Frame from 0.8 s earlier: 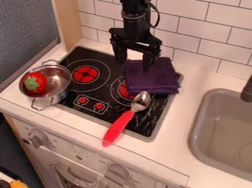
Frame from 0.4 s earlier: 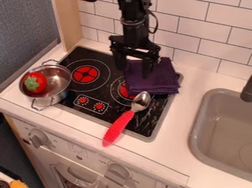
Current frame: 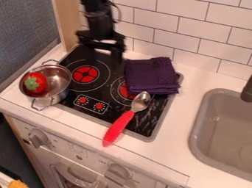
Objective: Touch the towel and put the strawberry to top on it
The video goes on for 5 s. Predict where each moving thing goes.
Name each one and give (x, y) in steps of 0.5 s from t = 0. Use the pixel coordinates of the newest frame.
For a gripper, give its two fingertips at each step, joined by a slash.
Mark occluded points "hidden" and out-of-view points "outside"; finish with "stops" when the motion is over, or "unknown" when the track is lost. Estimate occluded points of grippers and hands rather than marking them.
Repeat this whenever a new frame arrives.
red toy strawberry: (35, 83) (35, 83) (36, 83) (38, 83) (41, 83) (45, 78) (58, 53) (117, 64) (142, 69) (144, 73) (144, 75)
black robot gripper: (90, 62)/(116, 69) (53, 63)/(78, 68) (31, 66)/(56, 70) (31, 73)/(55, 78) (31, 81)/(54, 86) (34, 82)/(55, 87) (46, 57)/(69, 63) (106, 67)/(126, 74) (131, 70)/(149, 79) (122, 66)/(145, 74) (117, 63)/(142, 71)

